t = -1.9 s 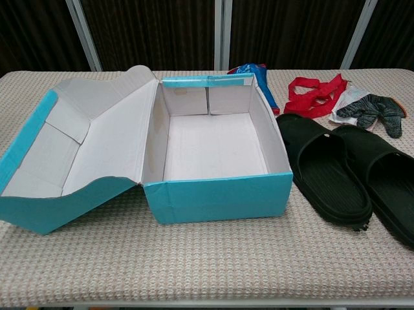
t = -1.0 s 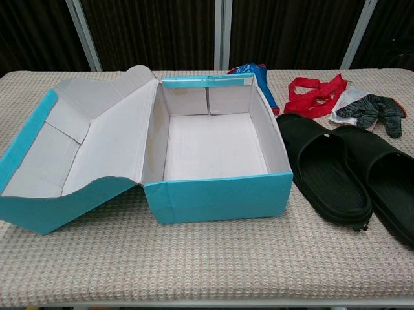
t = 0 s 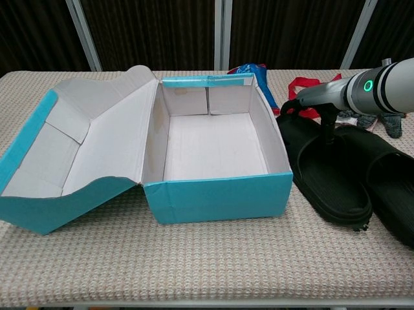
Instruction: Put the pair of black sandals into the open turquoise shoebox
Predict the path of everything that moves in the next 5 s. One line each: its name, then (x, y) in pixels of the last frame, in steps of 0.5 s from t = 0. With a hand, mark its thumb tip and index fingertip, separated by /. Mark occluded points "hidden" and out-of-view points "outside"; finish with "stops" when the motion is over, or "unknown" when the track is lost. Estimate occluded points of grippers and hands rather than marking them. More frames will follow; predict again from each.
black sandal: (325, 169) (325, 169) (324, 170) (336, 137) (301, 72) (232, 70) (185, 81) (166, 98) (168, 115) (170, 119) (168, 128)
five-fingered robot hand: (328, 148)/(281, 115) (322, 146)/(279, 120) (318, 142)/(285, 121) (340, 113)/(302, 82) (322, 40)/(288, 14) (251, 48)/(231, 8) (207, 62)/(192, 18) (190, 79)/(176, 37) (191, 94)/(179, 60) (190, 104)/(181, 68) (188, 118)/(179, 81)

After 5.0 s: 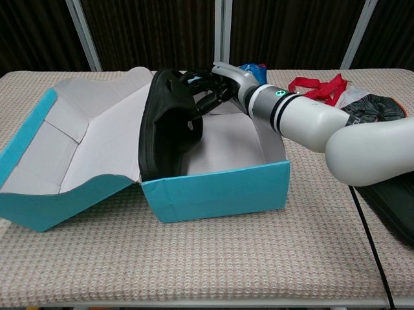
black sandal: (168, 128) (173, 129) (173, 129) (173, 129) (171, 132) (175, 139) stops
five-fingered robot hand: (188, 118)/(179, 81) (189, 123)/(182, 80) (197, 111)/(187, 58) (171, 69)/(159, 28) (149, 112)/(136, 50) (158, 118)/(143, 56) (227, 78)/(201, 4) (386, 89)/(355, 27) (413, 135)/(370, 100) (412, 156)/(349, 116) (405, 164)/(344, 126)

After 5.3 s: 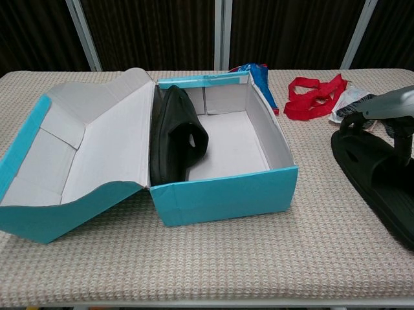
black sandal: (386, 183) (390, 185) (386, 147) (367, 104) (297, 78) (246, 79) (234, 100) (228, 118) (224, 125) (222, 129) (222, 129)
five-fingered robot hand: (400, 169)/(341, 132) (398, 166)/(349, 135) (397, 119)/(355, 84) (382, 66)/(349, 29) (317, 40)/(292, 17) (265, 46)/(250, 22) (250, 68)/(239, 49) (243, 88)/(230, 70) (232, 85)/(217, 48) (204, 68)/(190, 14) (159, 71)/(147, 25)

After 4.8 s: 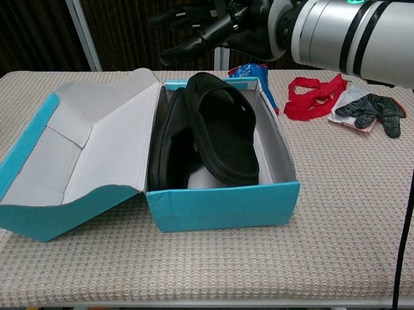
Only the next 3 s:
black sandal: (176, 143) (176, 143) (188, 143) stops
black sandal: (222, 129) (222, 129) (232, 134) (237, 136) stops
five-fingered robot hand: (160, 59)/(148, 23) (157, 88)/(144, 30) (206, 104)/(191, 52) (232, 101)/(217, 45) (276, 79)/(254, 10) (380, 99)/(349, 13) outside

